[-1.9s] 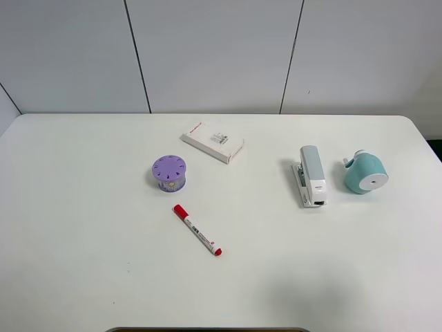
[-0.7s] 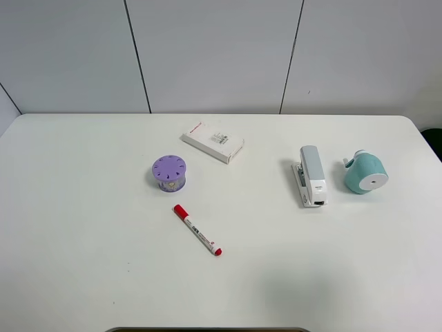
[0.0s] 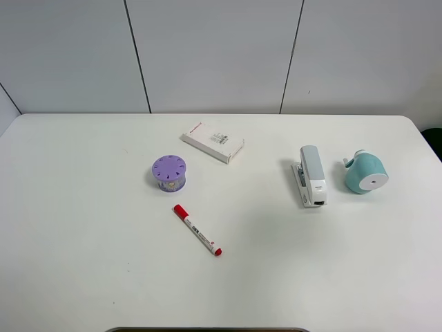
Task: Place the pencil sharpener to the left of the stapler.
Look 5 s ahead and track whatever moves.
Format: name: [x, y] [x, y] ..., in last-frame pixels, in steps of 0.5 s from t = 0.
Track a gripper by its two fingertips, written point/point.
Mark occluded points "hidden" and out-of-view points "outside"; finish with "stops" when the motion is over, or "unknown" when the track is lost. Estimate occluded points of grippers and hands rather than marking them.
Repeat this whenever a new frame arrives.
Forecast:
black robot gripper: outside [423, 131]/[441, 131] [403, 133]/[441, 133] [376, 143]/[429, 143] [359, 158]/[410, 158] [350, 171]/[398, 170] [344, 181]/[389, 180] [342, 183]/[387, 182] [344, 183]/[385, 181] [347, 183]/[383, 180] [351, 175]/[389, 172]

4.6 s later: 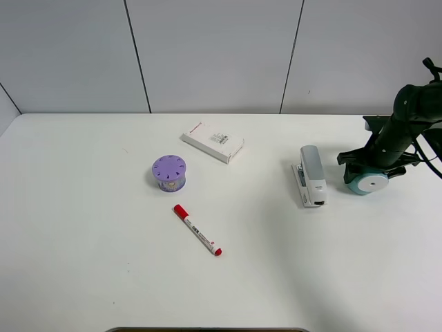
teal pencil sharpener: [365, 174] [373, 163] [380, 152] [384, 140] [359, 124] [310, 115] [267, 121] [259, 147] [257, 161] [253, 170] [253, 170]
black robot gripper: [347, 183]/[383, 180] [353, 172]/[391, 169] [359, 161]/[400, 158] [362, 148]/[405, 145] [336, 132]/[380, 130] [287, 122]/[330, 120] [246, 128]/[287, 126] [240, 156]/[278, 153] [238, 171]/[274, 168] [235, 179]/[269, 176] [235, 179]/[269, 176]

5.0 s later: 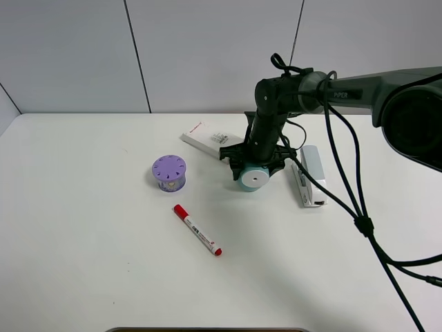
black robot gripper: [235, 179]/[269, 176] [230, 177]/[269, 176] [227, 173]/[269, 173] [233, 155]/[278, 155] [250, 108]/[301, 109] [312, 42]/[379, 41] outside outside outside outside outside

